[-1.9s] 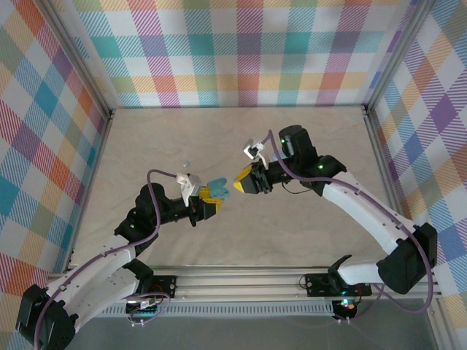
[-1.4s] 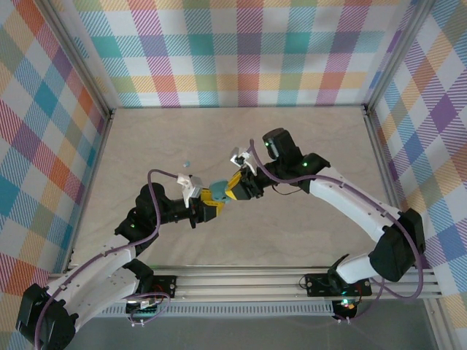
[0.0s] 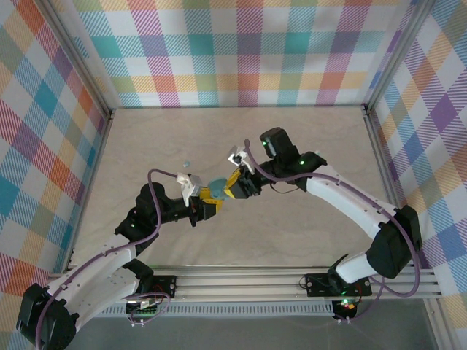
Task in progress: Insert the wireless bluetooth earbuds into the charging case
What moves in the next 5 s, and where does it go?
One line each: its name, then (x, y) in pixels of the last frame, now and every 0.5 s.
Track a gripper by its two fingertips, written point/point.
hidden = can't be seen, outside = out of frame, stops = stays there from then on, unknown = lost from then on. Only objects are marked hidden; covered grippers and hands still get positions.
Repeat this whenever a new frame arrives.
light blue earbud: (317, 152) hidden (339, 165) (339, 165) (339, 165) hidden hidden hidden hidden hidden hidden
robot's left gripper: (218, 195)/(222, 201) (215, 191)/(219, 197) (216, 193)/(220, 199) (218, 195)/(222, 201) (220, 194)/(223, 201) (220, 194)/(224, 200) (219, 192)/(223, 199) (215, 189)/(220, 195) (212, 190)/(217, 197) stops
robot's right gripper: (226, 191)/(228, 184) (244, 165)/(250, 162) (305, 149)/(314, 152) (326, 158)/(333, 161) (337, 159)/(344, 162) (337, 162)/(341, 164) (329, 164)/(331, 165) (262, 193)/(264, 193) (253, 201)/(258, 198) (255, 183)/(263, 179) (248, 195)/(254, 192)

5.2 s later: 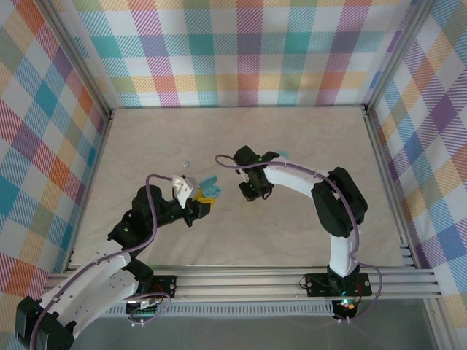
light blue earbud: hidden hidden hidden hidden hidden (221, 189) (220, 191) (218, 192) (217, 194) (217, 195) (212, 193)
robot's right gripper: (250, 196)/(256, 193) (249, 192)/(254, 189) (250, 194)/(255, 191) (252, 191)/(255, 190) (244, 179)/(246, 178) (227, 188)/(228, 187) (222, 191)/(223, 190) (221, 192)/(222, 191) (220, 195)/(222, 191) (219, 195)/(223, 190) (224, 183)/(231, 177)

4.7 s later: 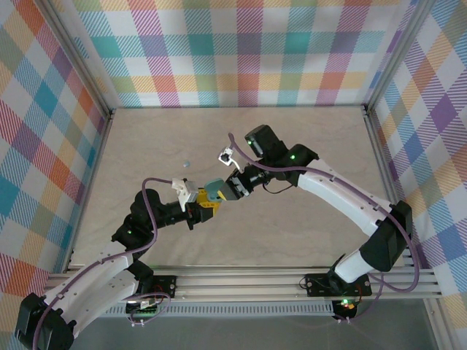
light blue charging case: (215, 190) (205, 188) (196, 187) (189, 188) (186, 189) (186, 191) (186, 192) (189, 192) (197, 189) (213, 186) (225, 186)
light blue earbud: (217, 195) (209, 191) (201, 189) (194, 190) (191, 192) (191, 193) (191, 194) (194, 194) (203, 191) (218, 189) (230, 189)
light blue earbud: (187, 164) (187, 164) (187, 164) hidden hidden hidden hidden hidden hidden hidden (244, 184)
robot's left gripper: (216, 196)/(219, 203) (212, 191)/(216, 198) (193, 191)/(200, 196) (185, 194)/(192, 199) (184, 194)/(191, 199) (185, 197)/(192, 202) (186, 197)/(193, 202) (186, 198)/(193, 203) (196, 194)/(202, 199) (213, 191)/(218, 197) (225, 188)/(229, 195)
robot's right gripper: (220, 193)/(224, 187) (238, 171)/(247, 166) (210, 159)/(218, 158) (185, 168)/(193, 168) (184, 160)/(192, 160) (182, 162)/(190, 162) (185, 163)/(189, 162) (200, 167)/(202, 166) (235, 172)/(238, 172) (251, 175)/(253, 174) (249, 179)/(251, 178)

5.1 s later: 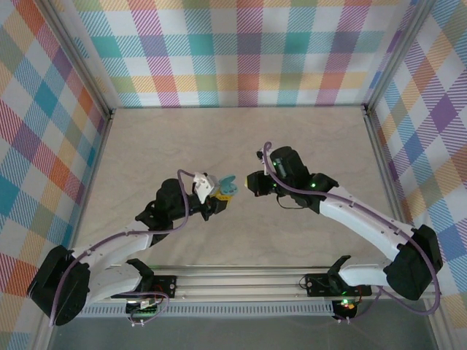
light blue earbud: (244, 184) (240, 184) (234, 188) (231, 187) (228, 187) hidden hidden (227, 187) (226, 189) hidden hidden
robot's right gripper: (248, 180)/(250, 180) (244, 181)/(245, 180) (236, 186)/(238, 185) (234, 185)/(236, 185) (231, 184)/(232, 183) (227, 187)/(232, 184) (226, 186)/(234, 183) (234, 171)/(243, 167) (229, 155)/(235, 153) (224, 173)/(229, 171) (242, 176)/(251, 173)

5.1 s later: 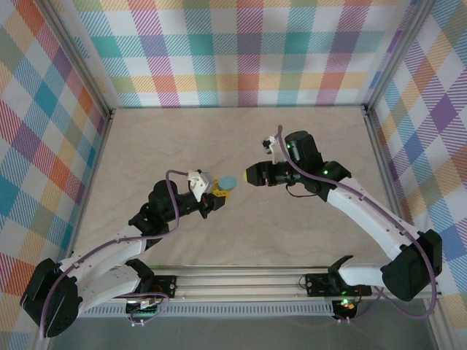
light blue charging case: (227, 184) (235, 177) (239, 174) (239, 173) (242, 174) (232, 209) (235, 209) (238, 208) stops
robot's left gripper: (224, 185)/(229, 191) (237, 175)/(240, 182) (240, 173)/(244, 180) (233, 163)/(247, 184) (211, 165)/(232, 183) (194, 166)/(217, 174) (189, 168)/(213, 175) (177, 173)/(203, 178) (165, 169)/(192, 173) (160, 168)/(185, 171) (158, 164)/(183, 166)
robot's right gripper: (244, 175)/(253, 174) (239, 172)/(248, 174) (239, 167)/(241, 170) (238, 166)/(240, 169) (241, 167)/(245, 170) (231, 202)/(235, 204) (235, 202)/(244, 204) (246, 190)/(259, 190) (297, 165)/(323, 165) (327, 171)/(352, 178) (317, 166)/(341, 170)

